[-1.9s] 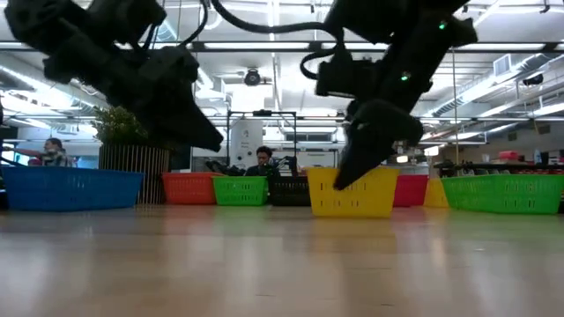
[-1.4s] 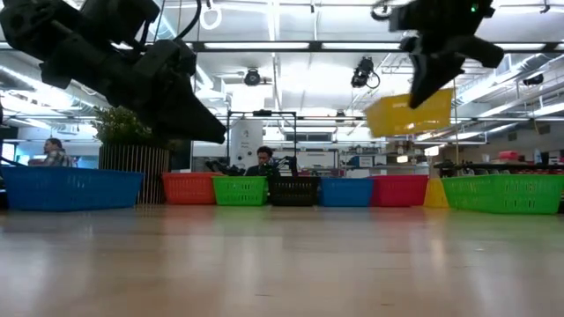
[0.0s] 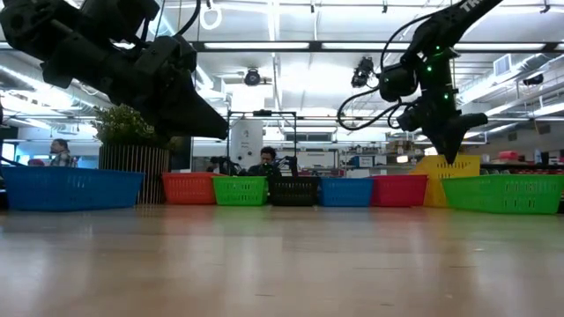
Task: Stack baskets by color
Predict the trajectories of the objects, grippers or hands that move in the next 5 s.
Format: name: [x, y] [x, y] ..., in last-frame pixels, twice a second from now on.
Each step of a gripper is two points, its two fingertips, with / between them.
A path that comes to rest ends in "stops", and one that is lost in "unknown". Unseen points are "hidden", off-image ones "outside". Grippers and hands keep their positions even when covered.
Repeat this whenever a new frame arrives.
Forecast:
yellow plastic basket: [447, 173] [451, 179] [455, 185] [459, 190] stops
green plastic basket: [504, 194] [504, 194] [505, 194] [505, 194] [508, 194] [509, 194] [509, 194] [512, 193] [446, 155] [352, 129] [270, 129]
robot's left gripper: [224, 132]/[226, 125] [224, 132]/[226, 125] [224, 132]/[226, 125] [224, 132]/[226, 125] [225, 132]/[226, 125] [224, 132]/[226, 125] [225, 132]/[226, 125] [224, 132]/[226, 125] [222, 127]/[222, 119] [168, 151]/[168, 147] [157, 152]/[158, 149]
robot's right gripper: [451, 163]/[445, 163] [453, 158]/[449, 157] [455, 160]/[452, 159] [448, 175]/[448, 175] [427, 140]/[427, 140] [479, 126]/[476, 127] [517, 159]/[508, 156] [529, 191]/[523, 189] [462, 146]/[461, 146] [327, 105]/[327, 105] [251, 107]/[251, 107]

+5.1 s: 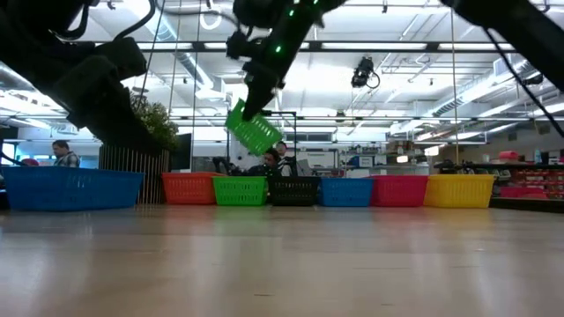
green plastic basket: [254, 129] [249, 160] [246, 164] [241, 174] [241, 180] [241, 186] stops
blue plastic basket: [71, 188] [71, 188] [71, 188] [71, 188] [71, 188] [71, 188] [71, 188] [71, 188] [71, 188] [62, 187] [105, 182]
robot's left gripper: [158, 151]/[158, 149] [160, 149]/[161, 146] [161, 148]/[162, 145] [161, 148]/[162, 145] [163, 146]/[164, 144] [134, 112]/[127, 104] [85, 67]/[69, 61] [46, 111]/[23, 107] [50, 146]/[15, 148] [52, 182]/[38, 189] [114, 158]/[113, 158]
robot's right gripper: [245, 117]/[246, 117] [239, 153]/[239, 153] [238, 155]/[239, 155] [233, 154]/[236, 152] [213, 148]/[216, 148] [201, 156]/[201, 156] [278, 103]/[278, 103] [373, 80]/[373, 80] [380, 79]/[380, 80] [380, 79]/[380, 80] [402, 75]/[402, 75]

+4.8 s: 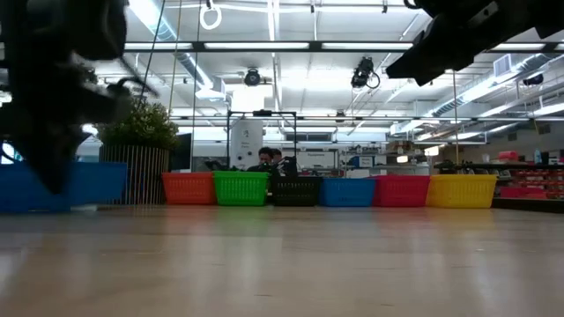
blue plastic basket: [55, 186] [181, 177] [308, 167] [341, 179] [350, 192] [350, 192] [351, 192] [354, 181] [355, 166] [348, 166] [345, 170]
robot's left gripper: [59, 192]/[57, 193] [247, 110]/[247, 110] [353, 147]/[353, 147] [371, 152]/[374, 151] [315, 119]/[315, 110] [261, 137]/[262, 129] [250, 153]/[251, 145] [257, 148]/[259, 140] stops
robot's right gripper: [385, 75]/[385, 75] [434, 76]/[434, 76] [473, 125]/[473, 125] [467, 142]/[467, 142] [423, 127]/[419, 129] [356, 135]/[354, 136] [350, 187]/[351, 184] [357, 195]/[357, 195] [370, 131]/[370, 131] [345, 143]/[345, 143] [351, 173]/[350, 173]

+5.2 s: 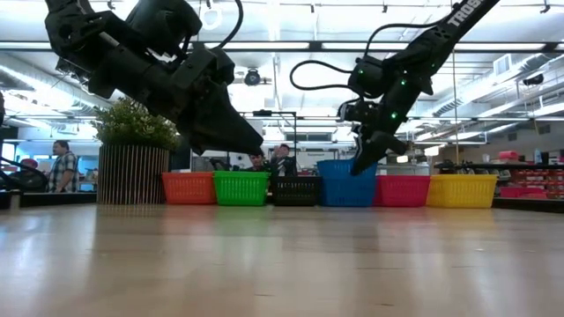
blue plastic basket: [346, 175] [348, 180] [349, 189] stops
robot's left gripper: [257, 149]/[259, 141] [257, 149]/[259, 141] [257, 149]/[259, 141] [257, 149]/[259, 141] [243, 111]/[243, 102] [182, 96]/[179, 87] [173, 102]/[171, 99] [172, 107]/[171, 105] [166, 108]/[165, 107] [153, 92]/[152, 91] [153, 84]/[153, 83]
robot's right gripper: [351, 175]/[351, 175] [352, 176]/[350, 174] [346, 146]/[345, 146] [337, 180]/[337, 180] [328, 140]/[328, 140] [386, 110]/[386, 110] [421, 110]/[420, 111] [428, 99]/[428, 99] [445, 76]/[445, 76] [443, 75]/[443, 75] [438, 84]/[438, 84]

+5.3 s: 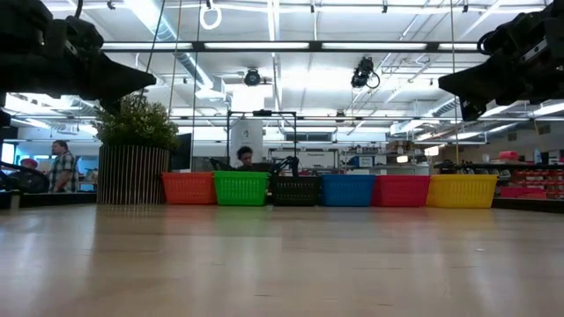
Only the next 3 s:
robot's left gripper: [153, 81]/[153, 80] [144, 68]/[142, 66] [149, 79]/[148, 78] stops

